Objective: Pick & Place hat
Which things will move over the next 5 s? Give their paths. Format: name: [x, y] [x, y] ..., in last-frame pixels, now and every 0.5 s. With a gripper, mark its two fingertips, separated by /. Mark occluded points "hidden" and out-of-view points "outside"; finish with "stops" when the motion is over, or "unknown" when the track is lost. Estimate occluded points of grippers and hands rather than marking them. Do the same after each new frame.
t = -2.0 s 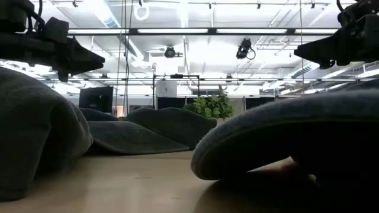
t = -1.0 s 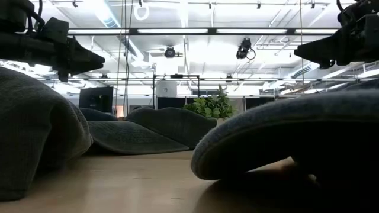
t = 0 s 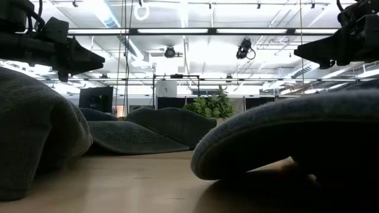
dark gray baseball cap: [154, 131] [154, 131] [154, 131] [154, 131] [154, 131] [154, 131] [154, 131] [154, 131] [154, 131] [154, 132] [182, 109]
robot's left gripper: [102, 66]/[104, 61] [102, 66]/[104, 61] [102, 66]/[104, 61] [102, 63]/[104, 59] [101, 61]/[103, 57] [100, 42]/[101, 36] [97, 25]/[98, 19] [116, 28]/[118, 23] [120, 51]/[122, 47] stops
robot's right gripper: [297, 50]/[293, 53] [297, 50]/[293, 53] [297, 50]/[293, 53] [297, 50]/[293, 53] [298, 48]/[294, 53] [306, 2]/[302, 8] outside [208, 41]/[210, 51] [173, 77]/[175, 87] [169, 127]/[171, 133] [203, 88]/[203, 88]

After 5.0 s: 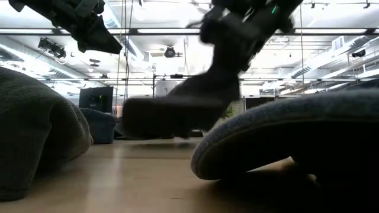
dark gray baseball cap: [182, 109] [278, 66] [281, 90] [284, 114] [284, 116] hidden hidden hidden hidden hidden hidden
robot's right gripper: [203, 88]/[203, 88] [283, 58]/[283, 58] [286, 82]/[286, 82] [286, 96]/[287, 96] [288, 98]/[289, 98] [284, 99]/[290, 99] [287, 86]/[292, 84] [293, 98]/[295, 95] [291, 105]/[293, 103] [295, 115]/[296, 114] [306, 100]/[306, 100]

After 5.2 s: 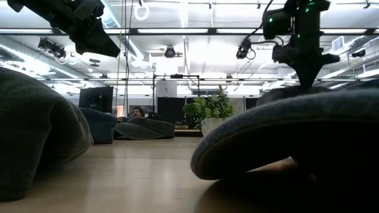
dark gray baseball cap: [290, 103] [284, 108] [295, 111] hidden [293, 113] [285, 110] hidden hidden hidden hidden hidden
robot's left gripper: [117, 56]/[119, 53] [115, 58]/[117, 55] [114, 59]/[116, 57] [114, 59]/[116, 57] [114, 59]/[116, 57] [114, 59]/[116, 57] [114, 59]/[116, 57] [114, 59]/[116, 57] [114, 59]/[116, 57] [121, 58]/[123, 55] [143, 95]/[145, 96]
robot's right gripper: [305, 90]/[305, 90] [303, 96]/[303, 96] [326, 95]/[326, 95] [308, 98]/[308, 98] [324, 96]/[324, 96] [308, 96]/[308, 96] [305, 96]/[306, 96] [289, 95]/[293, 97] [213, 52]/[213, 57] [204, 75]/[206, 78] [205, 73]/[206, 76]

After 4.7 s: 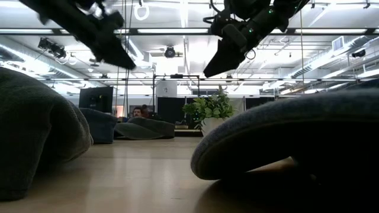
gray baseball cap: [144, 128] [144, 128] [145, 131] [151, 113] [162, 96] [170, 78] [172, 71] [179, 71] [218, 73] [256, 75] [289, 80]
robot's left gripper: [133, 70]/[135, 68] [143, 109]/[146, 110] [144, 127]/[145, 127] [154, 108]/[154, 108] [157, 85]/[157, 85] [165, 58]/[165, 58] [167, 57]/[167, 57] [168, 53]/[168, 53] [177, 66]/[172, 67] [175, 71]/[168, 72] [175, 71]/[168, 72]
robot's right gripper: [205, 73]/[206, 76] [207, 74]/[208, 78] [209, 76]/[210, 80] [208, 76]/[209, 79] [196, 51]/[192, 53] [189, 64]/[185, 62] [194, 72]/[188, 71] [187, 70]/[186, 70] [198, 84]/[198, 84] [239, 45]/[239, 45] [283, 69]/[283, 69]

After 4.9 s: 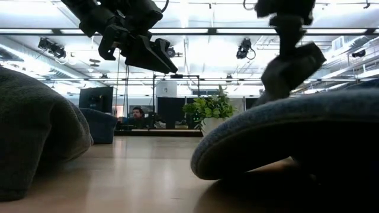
gray baseball cap: [287, 77] [296, 93] [297, 95] stops
robot's left gripper: [175, 71]/[168, 72] [174, 72]/[167, 73] [174, 72]/[167, 73] [168, 71]/[160, 72] [81, 45]/[59, 31] [37, 83]/[1, 67] [16, 132]/outside [41, 89]/[41, 89] [66, 109]/[42, 103] [60, 107]/[21, 107] [53, 115]/[15, 118]
robot's right gripper: [282, 61]/[282, 61] [291, 89]/[291, 89] [290, 85]/[291, 84] [242, 50]/[244, 54] [227, 51]/[229, 54] [227, 51]/[229, 54] [227, 50]/[229, 55] [223, 47]/[225, 51] stops

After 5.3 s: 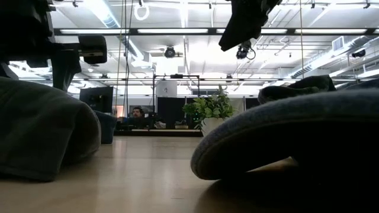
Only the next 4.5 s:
olive gray baseball cap: [39, 129] [38, 129] [37, 129] [40, 130] [44, 130] [95, 121] [121, 117] [133, 103] [138, 99] [185, 73]
robot's left gripper: [58, 111]/[23, 117] [57, 94]/[25, 100] [38, 107]/[1, 115] [15, 113]/[13, 114] [32, 110]/[31, 110] [121, 77]/[121, 77] [143, 71]/[143, 71] [153, 65]/[153, 65] [159, 61]/[151, 68] [160, 63]/[149, 68]
robot's right gripper: [221, 45]/[223, 50] [218, 42]/[220, 47] [218, 42]/[220, 47] [218, 42]/[220, 47] [217, 42]/[219, 46] [180, 18]/[176, 28] [158, 62]/[153, 67] [168, 75]/[163, 78] [169, 80]/[168, 81] [200, 69]/[201, 69]

